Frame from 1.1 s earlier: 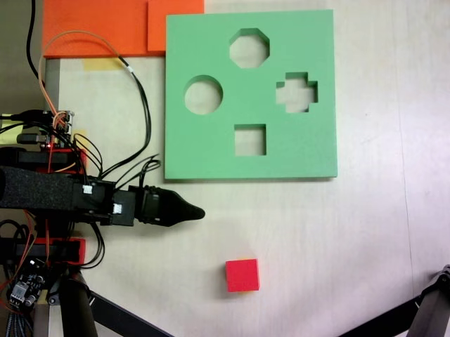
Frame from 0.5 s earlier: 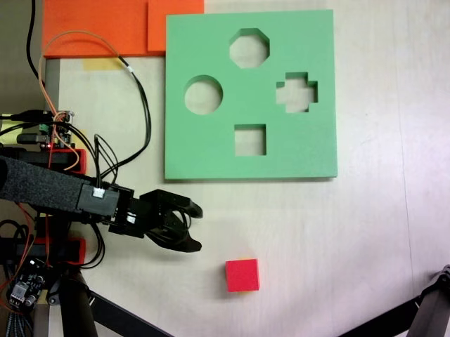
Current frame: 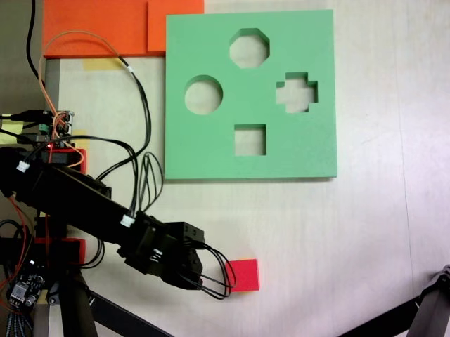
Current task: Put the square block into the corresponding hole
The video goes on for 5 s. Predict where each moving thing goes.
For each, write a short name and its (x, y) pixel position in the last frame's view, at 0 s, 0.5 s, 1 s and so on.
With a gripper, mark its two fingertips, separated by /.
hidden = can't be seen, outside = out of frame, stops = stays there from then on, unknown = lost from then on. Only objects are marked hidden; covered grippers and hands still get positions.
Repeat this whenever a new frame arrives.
red square block: (243, 275) (243, 275) (240, 267) (237, 259) (236, 241) (250, 159) (252, 133) (247, 133) (248, 134) stops
black robot gripper: (202, 245)/(197, 283) (226, 254)/(224, 306) (230, 248)/(227, 294) (233, 242)/(228, 280) (237, 225)/(231, 256) (246, 140)/(241, 172) (248, 114)/(243, 146) (243, 113)/(239, 147) (246, 113)/(242, 149) (240, 118)/(245, 161) (251, 205)/(266, 247)

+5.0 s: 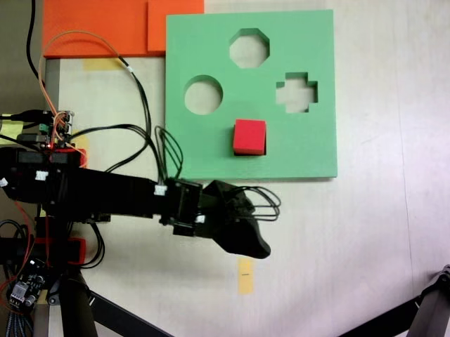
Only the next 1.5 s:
black robot gripper: (252, 211)/(268, 253) (227, 216)/(230, 230) (205, 217)/(205, 219) (203, 218)/(203, 220)

